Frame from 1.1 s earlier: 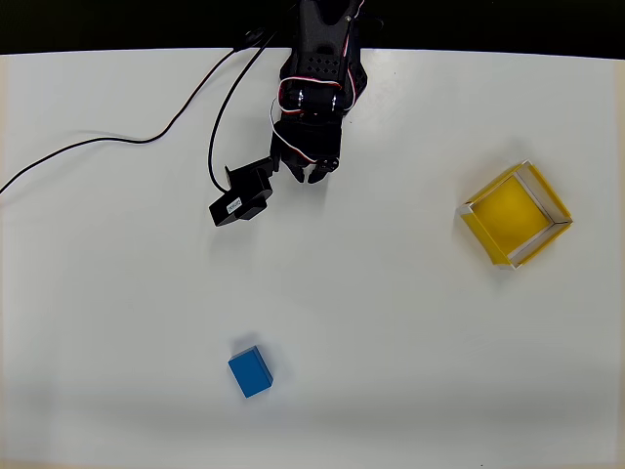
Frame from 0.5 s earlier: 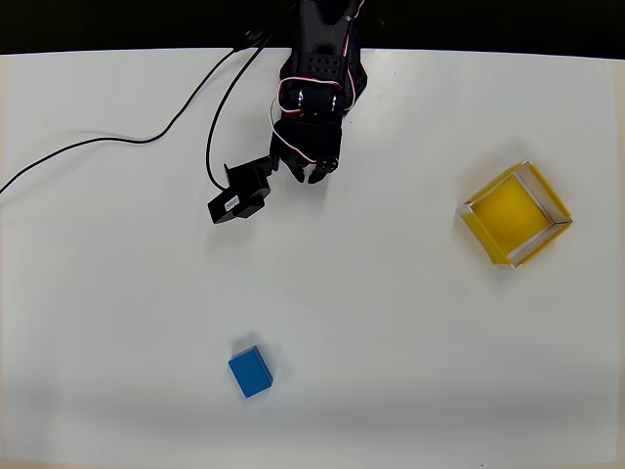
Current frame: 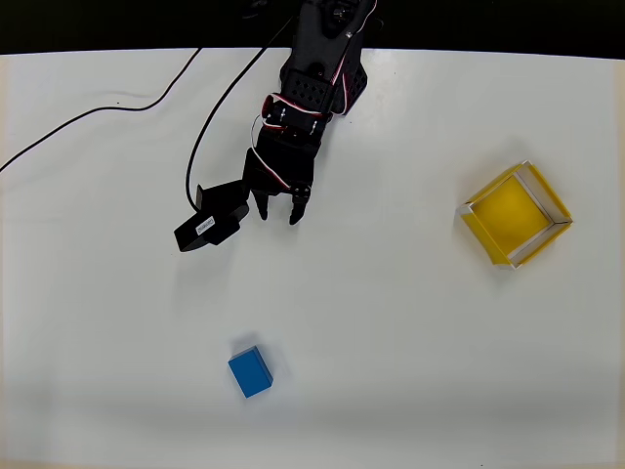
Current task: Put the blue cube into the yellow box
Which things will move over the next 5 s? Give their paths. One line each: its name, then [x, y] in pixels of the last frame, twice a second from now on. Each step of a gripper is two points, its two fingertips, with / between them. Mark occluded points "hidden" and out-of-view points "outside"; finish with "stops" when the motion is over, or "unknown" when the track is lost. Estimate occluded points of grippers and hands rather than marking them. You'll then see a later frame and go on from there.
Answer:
blue cube: [251, 371] [251, 371] [251, 371] [251, 371] [251, 371] [250, 372] [248, 373] [241, 376] [271, 384] [383, 354] [473, 289]
gripper: [265, 222]/[284, 225] [218, 291]/[260, 306] [195, 343]/[256, 361] [199, 364]/[268, 369] [217, 378]/[283, 377] [224, 377]/[288, 374] [224, 380]/[270, 379] [224, 381]/[249, 380] [245, 390]/[271, 390] [355, 378]/[385, 375] [486, 268]/[519, 255]

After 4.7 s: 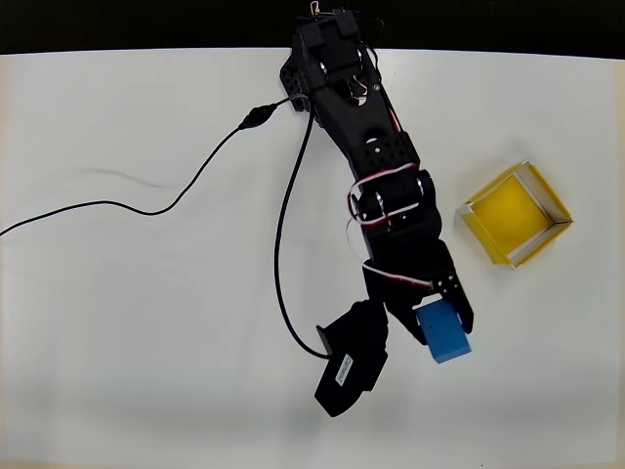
blue cube: [442, 330] [494, 262] [532, 224] [530, 225] [530, 228] [526, 213] stops
gripper: [426, 348]/[459, 340] [502, 240]/[533, 228] [520, 227]/[549, 218] [515, 227]/[542, 219] [515, 228]/[541, 220] [517, 226]/[549, 215] [501, 244]/[527, 234] [390, 295]/[390, 295] [296, 259]/[296, 259] [226, 207]/[226, 207] [279, 203]/[279, 203]

